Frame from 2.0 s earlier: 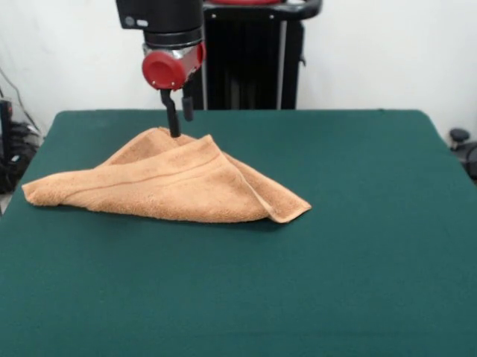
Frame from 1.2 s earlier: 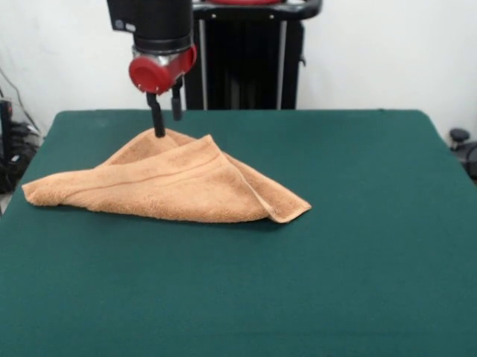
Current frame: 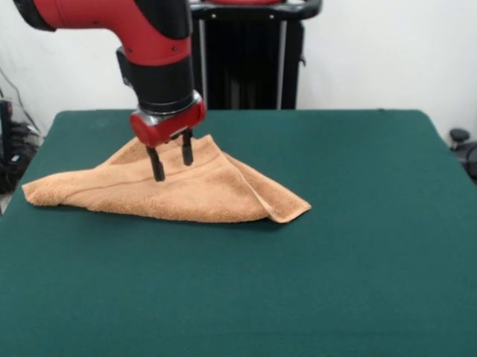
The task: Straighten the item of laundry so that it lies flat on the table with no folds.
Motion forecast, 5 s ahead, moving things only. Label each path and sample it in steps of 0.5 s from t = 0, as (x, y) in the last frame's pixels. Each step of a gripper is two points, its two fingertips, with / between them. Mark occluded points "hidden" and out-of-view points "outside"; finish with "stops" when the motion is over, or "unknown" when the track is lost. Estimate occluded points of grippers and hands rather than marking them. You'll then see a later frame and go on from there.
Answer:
gripper: (190, 165)/(169, 177) (168, 170)/(144, 179) (182, 179)/(156, 183) (211, 174)/(186, 177) (201, 168)/(177, 171) (214, 160)/(191, 163) (215, 157)/(193, 160) (216, 159)/(194, 162) (208, 162)/(202, 163) stops

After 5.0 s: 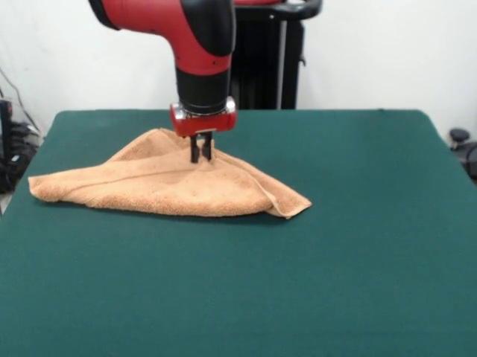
orange towel: (176, 181) (169, 184) (160, 187) (154, 186) (151, 186) (154, 189) (160, 193) stops
gripper: (205, 162)/(204, 162) (195, 160)/(194, 160) (183, 159)/(182, 159) (177, 148)/(177, 148) (168, 150)/(168, 150) (176, 154)/(164, 156) (187, 156)/(161, 159) (188, 159)/(163, 163) (192, 180)/(166, 183) (197, 185)/(173, 189) (187, 188)/(187, 188)

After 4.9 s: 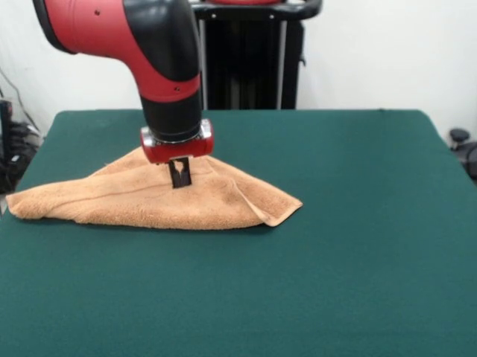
gripper: (190, 187)/(181, 188) (191, 186)/(191, 186) (192, 170)/(192, 170) (196, 161)/(196, 161) (207, 166)/(195, 169) (214, 170)/(189, 173) (214, 157)/(189, 157) (209, 150)/(186, 148) (206, 156)/(183, 155) (204, 160)/(181, 159) (204, 160)/(181, 159)

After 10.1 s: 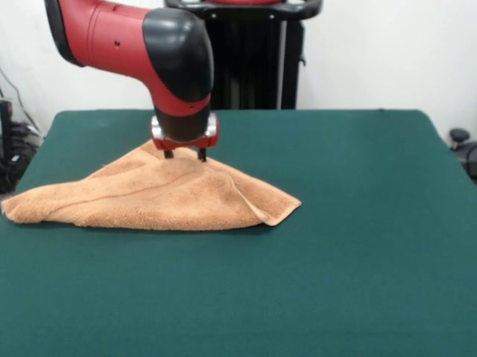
orange towel: (157, 195) (156, 196) (154, 198) (144, 208) (115, 243) (93, 275) (90, 279) stops
gripper: (200, 163)/(177, 164) (199, 164)/(176, 165) (197, 165)/(174, 166) (189, 172)/(165, 173) (163, 199)/(137, 199) (137, 232)/(108, 231) (132, 241)/(102, 240) (131, 242)/(102, 240) (131, 242)/(101, 241) (130, 244)/(101, 243) (123, 245)/(117, 245)

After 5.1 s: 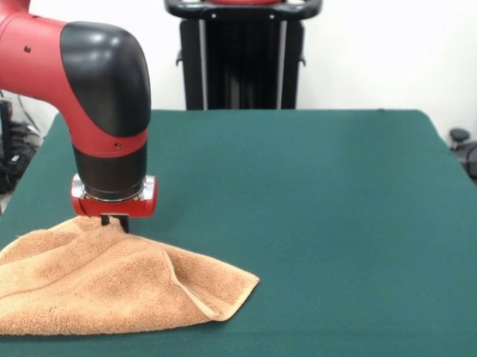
orange towel: (90, 282) (90, 282) (98, 277) (131, 266) (177, 240) (221, 208) (251, 182) (259, 179) stops
gripper: (120, 245)/(119, 245) (120, 245)/(119, 245) (125, 240)/(124, 240) (148, 232)/(147, 232) (203, 210)/(203, 210) (244, 178)/(244, 178) (273, 144)/(273, 144) (288, 132)/(269, 133) (289, 131)/(266, 132) (268, 135)/(244, 135) (238, 164)/(212, 164)

